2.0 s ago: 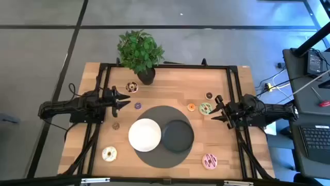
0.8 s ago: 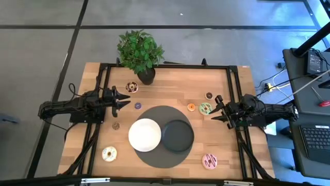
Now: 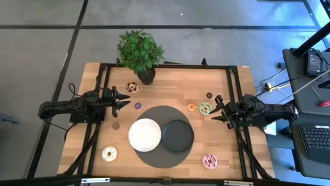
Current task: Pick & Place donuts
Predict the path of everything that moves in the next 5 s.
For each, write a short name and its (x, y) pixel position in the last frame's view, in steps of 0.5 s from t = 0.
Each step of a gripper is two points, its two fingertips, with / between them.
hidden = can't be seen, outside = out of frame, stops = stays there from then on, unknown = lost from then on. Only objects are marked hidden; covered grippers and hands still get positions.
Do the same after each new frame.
robot's left gripper: (130, 97)/(131, 101) (130, 97)/(131, 101) (130, 97)/(131, 101) (130, 96)/(130, 100) (128, 91)/(130, 95) (130, 96)/(130, 100) (130, 96)/(130, 100) (130, 96)/(130, 100) (130, 95)/(130, 99) stops
robot's right gripper: (211, 118)/(209, 114) (211, 118)/(209, 114) (211, 118)/(209, 114) (211, 118)/(209, 114) (211, 118)/(209, 114) (210, 117)/(208, 112) (210, 117)/(208, 112) (206, 107)/(206, 103) (206, 108)/(206, 101) (207, 108)/(207, 100) (207, 103)/(207, 96)

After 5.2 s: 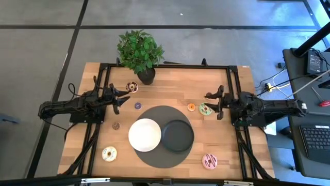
small orange donut: (191, 107) (191, 107) (191, 107) (191, 107) (191, 107) (190, 108) (186, 117) (181, 125) (178, 132) stops
robot's right gripper: (203, 103)/(204, 97) (195, 105)/(196, 100) (191, 106)/(192, 101) (192, 106)/(193, 103) (192, 106)/(192, 105) (190, 104)/(190, 104) (181, 122)/(181, 122) (179, 129)/(179, 129) (179, 130)/(179, 129) (187, 120)/(186, 118) (206, 95)/(207, 94)

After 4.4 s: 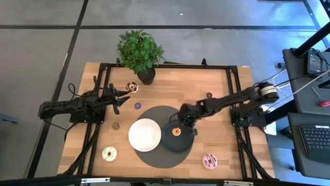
small dark brown donut: (209, 96) (209, 96) (209, 96) (209, 96) (209, 96) (208, 96) (204, 97) (194, 109) (188, 127) (185, 134) (184, 136)
robot's right gripper: (182, 125)/(182, 123) (203, 98)/(204, 96) (207, 94)/(210, 90) (210, 95)/(214, 93) (211, 96)/(213, 94) (210, 96)/(213, 95) (209, 93)/(210, 93) (192, 109)/(192, 109) (188, 127)/(188, 127) (185, 134)/(185, 134) (185, 134)/(185, 134)

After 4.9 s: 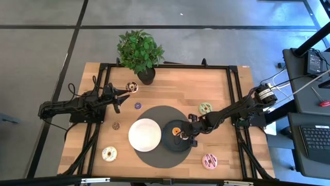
robot's right gripper: (185, 134)/(185, 134) (184, 135)/(184, 134) (184, 137)/(184, 136) (183, 137)/(183, 136) (182, 137)/(182, 136) (182, 138)/(182, 134) (187, 136)/(187, 131) (199, 126)/(198, 121) (199, 114)/(199, 109) (197, 114)/(197, 110) (196, 115)/(196, 110)

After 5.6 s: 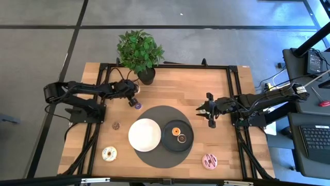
large chocolate sprinkled donut: (134, 89) (144, 102) (146, 122) (145, 126) (144, 125) stops
robot's left gripper: (135, 93)/(136, 94) (143, 106)/(143, 106) (146, 126)/(146, 126) (145, 130)/(145, 130) (143, 130)/(143, 130) (141, 128)/(141, 129) (142, 128)/(142, 129) (142, 126)/(143, 130) (142, 126)/(142, 131) (136, 135)/(137, 140) (119, 145)/(119, 150)

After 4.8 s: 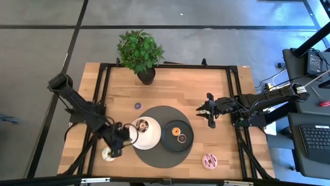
large white sprinkled donut: (109, 154) (109, 154) (109, 154) (110, 154) hidden hidden (130, 150) (136, 145) (142, 140) stops
robot's left gripper: (124, 142)/(124, 147) (117, 147)/(115, 152) (117, 149)/(117, 154) (113, 147)/(112, 152) (114, 149)/(112, 153) (113, 152)/(113, 153) (133, 144)/(133, 144) (142, 133)/(142, 133) (143, 135)/(143, 136) stops

